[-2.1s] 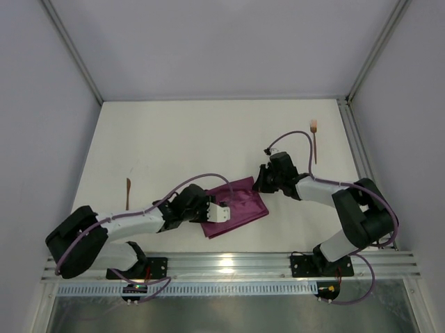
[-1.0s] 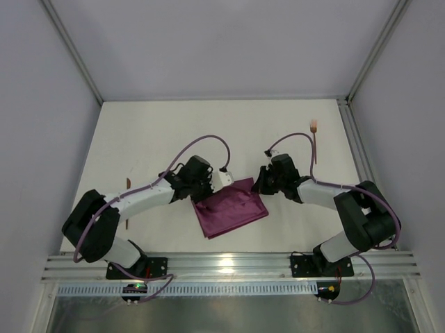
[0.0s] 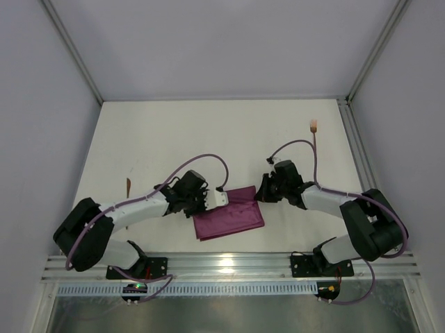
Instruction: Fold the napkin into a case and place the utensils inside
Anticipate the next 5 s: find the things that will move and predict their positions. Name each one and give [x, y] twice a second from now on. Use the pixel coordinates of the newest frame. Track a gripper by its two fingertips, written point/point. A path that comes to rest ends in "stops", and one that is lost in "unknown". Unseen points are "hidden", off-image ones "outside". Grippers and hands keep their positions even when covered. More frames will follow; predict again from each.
robot's left gripper: [199, 206]/[200, 211] [202, 205]/[203, 213] [198, 209]/[198, 219] [193, 181]/[195, 185] [191, 191]/[196, 197] [187, 203]/[189, 206] [189, 193]/[193, 202] [198, 211]/[198, 218] [200, 213]/[200, 213] [199, 213]/[199, 213] [196, 218]/[196, 218]
robot's right gripper: [255, 198]/[255, 198] [255, 196]/[255, 196] [256, 198]/[256, 198] [255, 198]/[255, 198] [256, 198]/[256, 198] [256, 198]/[256, 198] [256, 198]/[256, 198] [256, 199]/[256, 199] [256, 198]/[256, 198] [256, 203]/[256, 203] [259, 205]/[261, 205]

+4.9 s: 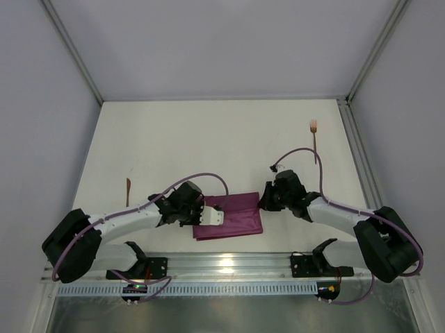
purple cloth napkin: [227, 216] [227, 216] [225, 217] [225, 217] [225, 217] [224, 218] [222, 219] [222, 219] [221, 218] [219, 217] [218, 214]
robot's right gripper: [259, 204]/[260, 204] [258, 188]/[260, 187] [244, 204]/[244, 204] [244, 203]/[244, 203] [245, 204]/[245, 204] [234, 197]/[239, 186] [247, 236]/[242, 223] [246, 233]/[244, 228] [246, 232]/[246, 232] [242, 223]/[242, 223] [234, 208]/[234, 208]

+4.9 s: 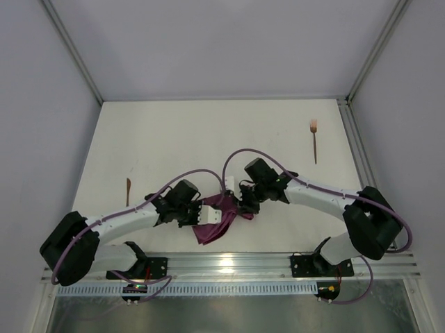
purple cloth napkin: [218, 216] [217, 209] [215, 204] [213, 199] [212, 196] [211, 197] [208, 205] [209, 212] [212, 209] [214, 205] [215, 203]
robot's left gripper: [197, 217]/[197, 222] [198, 215]/[197, 219] [198, 213]/[197, 218] [200, 211]/[199, 216] [202, 208]/[201, 214] [205, 200]/[205, 209] [200, 197]/[201, 203] [203, 198]/[204, 205] stops
robot's right gripper: [237, 213]/[237, 213] [233, 204]/[233, 204] [229, 197]/[229, 197] [221, 189]/[221, 189] [222, 187]/[222, 187] [222, 188]/[222, 188] [222, 198]/[222, 198] [223, 208]/[223, 208] [225, 203]/[225, 203] [228, 199]/[228, 199] [228, 197]/[228, 197]

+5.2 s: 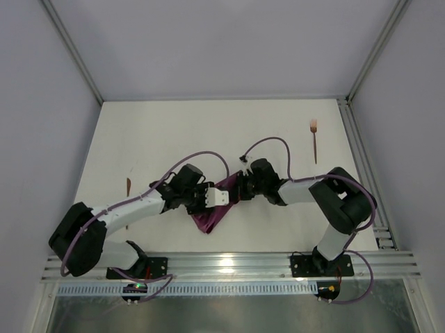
robot's left gripper: [205, 196]/[205, 209] [217, 202]/[217, 227] [218, 206]/[221, 230] [218, 211]/[219, 217] [215, 210]/[215, 210] [214, 211]/[214, 211] [214, 213]/[214, 213] [212, 214]/[212, 214] [213, 206]/[213, 206] [208, 199]/[208, 200] [210, 197]/[210, 199]
robot's right gripper: [227, 197]/[227, 197] [227, 197]/[227, 197] [227, 197]/[227, 197] [227, 197]/[227, 197] [227, 198]/[227, 198] [231, 204]/[234, 203] [231, 194]/[235, 192] [229, 198]/[229, 198] [227, 197]/[227, 197] [226, 198]/[226, 198] [227, 205]/[227, 205]

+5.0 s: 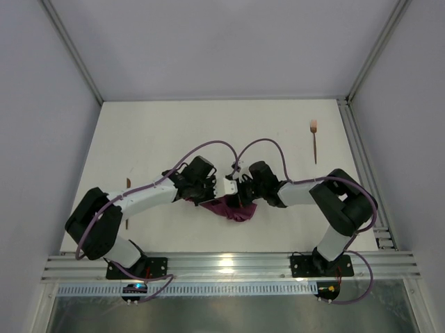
purple cloth napkin: [224, 204] [225, 205] [227, 206] [235, 206] [237, 205] [236, 205] [236, 205] [237, 206] [235, 207] [234, 208] [238, 209]
robot's left gripper: [209, 197]/[210, 199] [215, 196]/[215, 199] [216, 196]/[217, 198] [225, 192]/[225, 194] [222, 191]/[222, 193] [220, 192]/[220, 194] [219, 192]/[220, 194] [219, 192]/[219, 193] [224, 193]/[224, 194] [224, 196]/[224, 197] [230, 196]/[230, 196]
robot's right gripper: [227, 205]/[227, 205] [227, 206]/[227, 206] [228, 208]/[229, 207] [236, 206]/[241, 204] [241, 205]/[248, 203] [242, 202]/[249, 200] [250, 197]/[253, 197] [239, 194]/[240, 194] [236, 197]/[236, 197] [233, 199]/[236, 198] [239, 199]/[244, 199]

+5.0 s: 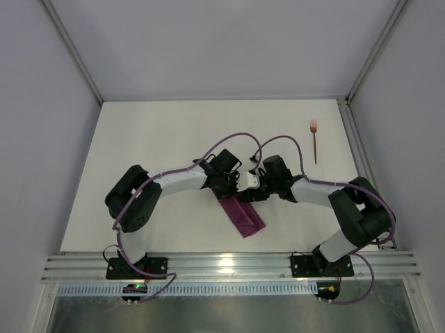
robot's right gripper: [239, 199]/[244, 199] [242, 198]/[249, 198] [254, 196]/[262, 195] [255, 210]/[261, 209] [252, 211]/[252, 211] [249, 207]/[249, 207] [248, 208]/[248, 208] [247, 209]/[247, 209] [246, 209]/[250, 208] [256, 206]/[263, 205] [249, 206]/[249, 206]

